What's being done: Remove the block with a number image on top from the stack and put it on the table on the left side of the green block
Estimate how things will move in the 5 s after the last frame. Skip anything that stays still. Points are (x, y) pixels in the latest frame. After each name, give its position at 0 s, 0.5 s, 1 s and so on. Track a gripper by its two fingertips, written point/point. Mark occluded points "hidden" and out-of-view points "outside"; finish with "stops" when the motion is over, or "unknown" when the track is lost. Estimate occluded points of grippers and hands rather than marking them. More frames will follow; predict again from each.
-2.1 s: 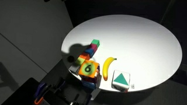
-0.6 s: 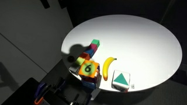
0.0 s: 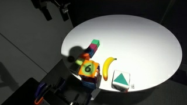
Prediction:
gripper: (66, 21)/(51, 21) (73, 32)/(57, 32) (78, 44)/(62, 44) (78, 48)/(62, 48) (78, 49)/(62, 49) (83, 51)/(67, 51) (88, 55)/(72, 53) (90, 59)/(75, 57) (91, 64)/(76, 60) (93, 66)/(78, 63) (95, 67)/(80, 65)

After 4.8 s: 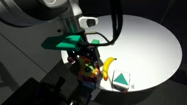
orange soft block with number 6: (89, 72) (89, 72) (89, 73) (90, 73) (93, 73) (96, 69) (99, 60) (101, 49) (100, 40) (98, 34) (92, 32)
gripper: (94, 67)/(79, 64) (95, 68)/(80, 66) (94, 70)/(83, 68) (92, 70)/(87, 69) (94, 70)/(91, 69) (95, 65)/(93, 65) (99, 56)/(97, 56) (100, 44)/(98, 44) (101, 35)/(99, 35) (98, 29)/(96, 29) (93, 27)/(91, 27)

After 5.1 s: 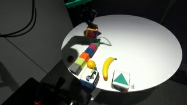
orange soft block with number 6: (92, 32) (91, 33) (91, 33) (90, 33) (89, 34) (86, 36) (86, 38) (86, 39) stops
gripper: (92, 27)/(90, 27) (90, 29)/(89, 30) (91, 29)/(89, 29) (90, 29)/(89, 29) (88, 30)/(87, 31) (85, 33)/(84, 33) (85, 34)/(84, 35) (86, 34)/(83, 36) (88, 31)/(80, 36) (90, 32)/(80, 37) (90, 34)/(79, 37)

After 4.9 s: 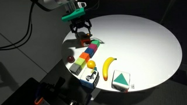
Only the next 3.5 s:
gripper: (90, 33)/(80, 37) (89, 37)/(77, 39) (86, 39)/(74, 40) (82, 39)/(69, 39) (81, 33)/(67, 33) (77, 26)/(62, 26) (67, 24)/(51, 23) (65, 25)/(49, 23)

